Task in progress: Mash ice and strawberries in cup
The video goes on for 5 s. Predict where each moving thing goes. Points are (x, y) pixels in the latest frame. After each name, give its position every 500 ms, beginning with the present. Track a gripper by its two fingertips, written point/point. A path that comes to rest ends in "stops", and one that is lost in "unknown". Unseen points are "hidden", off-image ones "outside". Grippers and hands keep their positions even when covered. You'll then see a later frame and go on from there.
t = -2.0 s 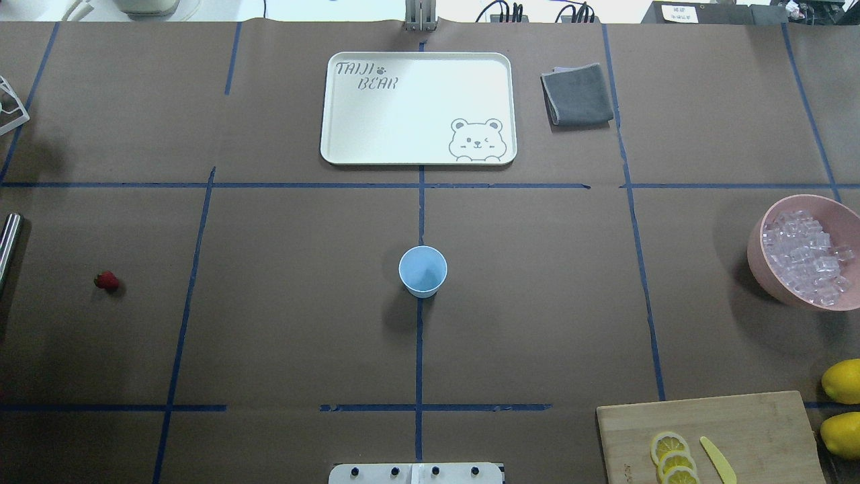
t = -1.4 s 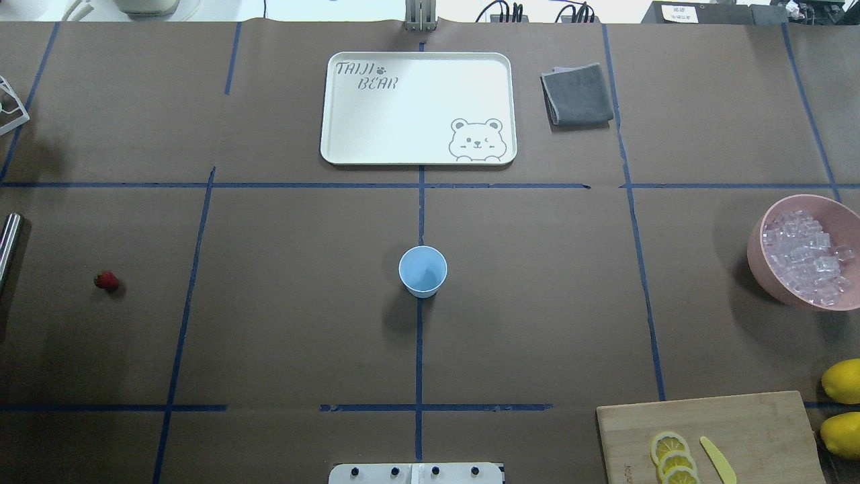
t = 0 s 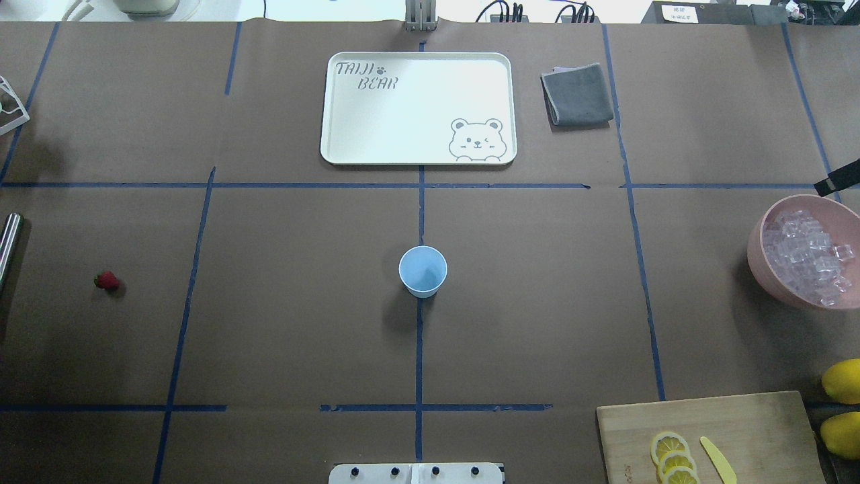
clear ice cube: (786, 261) (786, 261) (786, 261) (786, 261) (786, 261) (787, 259) (785, 249) (755, 211) (628, 197) (510, 219) (444, 252)
robot's right gripper: (818, 192)/outside (789, 236)/(831, 219) (788, 257)/(823, 241) (783, 264)/(814, 248) (779, 262)/(807, 248) (784, 260)/(799, 253) (785, 251)/(796, 246) (747, 211)/(757, 206) (627, 196)/(638, 191) (499, 220)/(512, 217) (435, 253)/(450, 252)

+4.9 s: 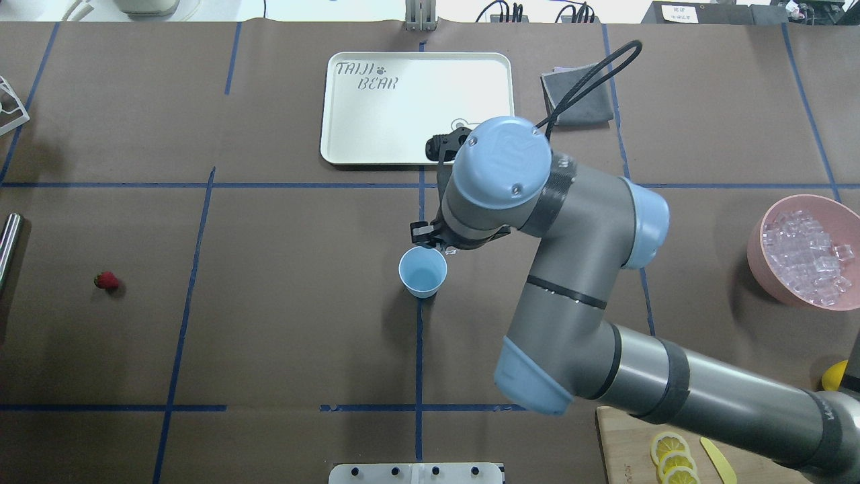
clear ice cube: (447, 249) (428, 263) (428, 275) stops
robot's right gripper: (443, 246)/(458, 245) (419, 259)/(433, 257) (409, 259)/(431, 257) (397, 257)/(450, 253) (476, 213)/(530, 209) (634, 189)/(687, 179) (756, 219)/(806, 204) (815, 255)/outside (819, 260)/outside (816, 264)/(854, 250) (808, 270)/(842, 258)

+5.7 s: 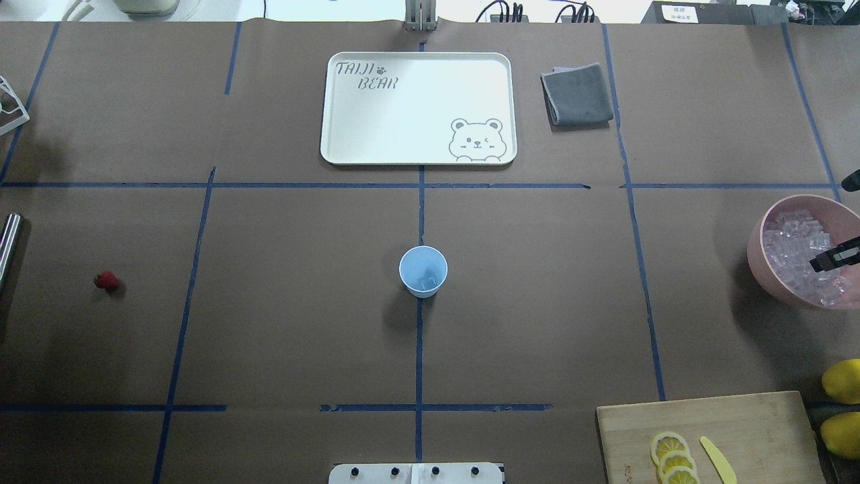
clear ice cube: (818, 268) (784, 232) (683, 203) (558, 230) (442, 255) hidden (418, 276) stops
robot's right gripper: (814, 266)/(829, 261) (787, 227)/(803, 222) (663, 205)/(680, 202) (516, 226)/(533, 225) (442, 256)/(460, 256) (414, 263)/(433, 263) (399, 266)/(451, 266) (436, 243)/(493, 241) (573, 208)/(630, 197) (718, 202)/(772, 185) (785, 237)/(830, 220)

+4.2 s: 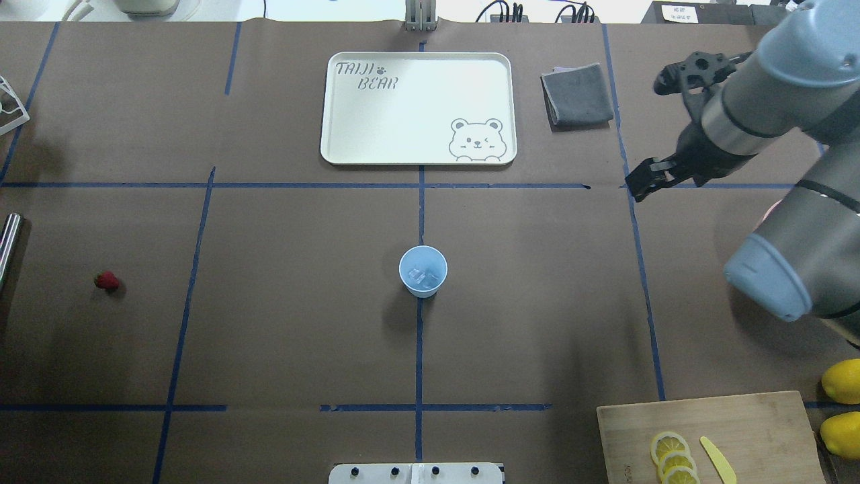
clear ice cube: hidden hidden (814, 249) (814, 249) (814, 249) (814, 249) (807, 229) (761, 185) (660, 176) hidden hidden
robot's right gripper: (634, 198)/(690, 184) (755, 214)/(806, 196) (793, 246)/(837, 230) (800, 250)/(845, 238) (803, 250)/(845, 239) (808, 249)/(833, 243) (813, 239)/(825, 236) (764, 178)/(778, 176) (624, 185)/(639, 184) (493, 229)/(508, 229) (418, 254)/(433, 255)

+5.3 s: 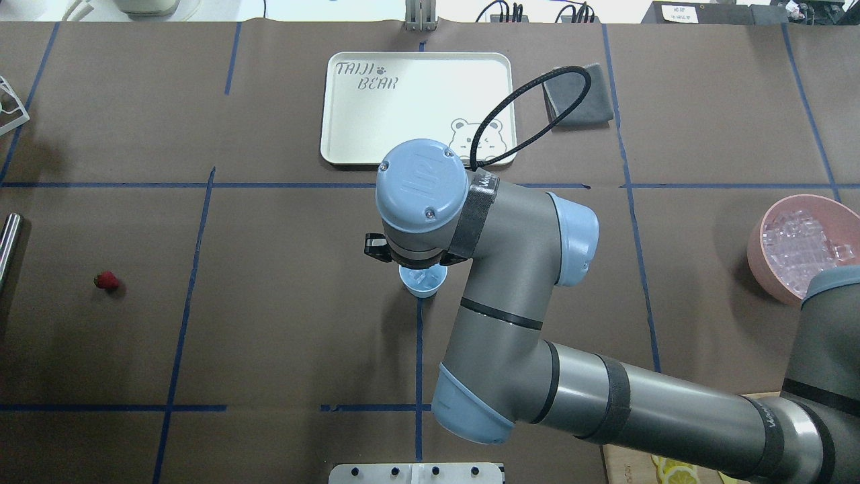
robot's left gripper: outside outside outside outside outside outside outside/(19, 168) (34, 220)/(85, 224) (69, 246)/(117, 250) (84, 265)/(129, 270) (95, 274)/(126, 277)
robot's right gripper: (409, 262)/(424, 263) (390, 263)/(446, 266) (430, 204)/(487, 207) (588, 134)/(642, 124) (763, 138)/(812, 122) outside outside outside outside stops

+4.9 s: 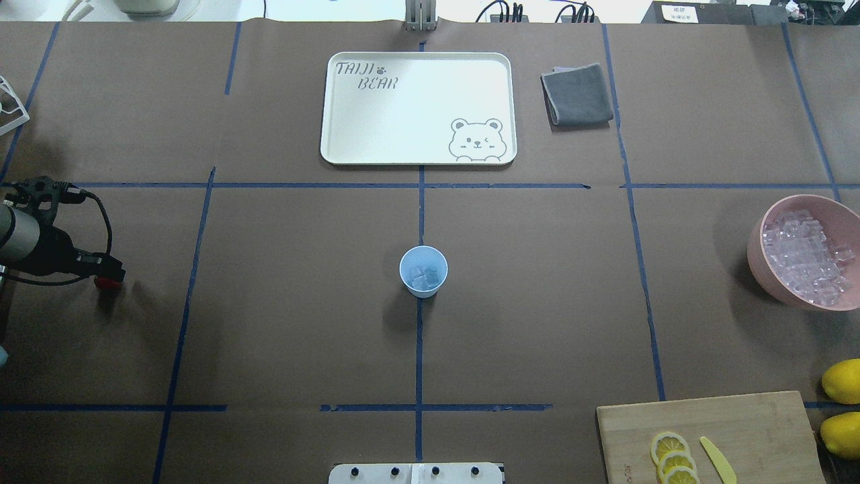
red strawberry: (106, 281) (109, 278) (137, 257) (215, 207) (333, 218) (412, 245) (426, 253) (423, 281) stops
robot's left gripper: (90, 272)/(128, 277) (106, 275)/(121, 276) (127, 256)/(143, 258) (209, 202)/(228, 204) (321, 213)/(342, 211) (408, 242)/(428, 239) (408, 245)/(440, 242) (389, 247)/(446, 241) (270, 224)/(327, 230) (66, 164)/(124, 176) outside

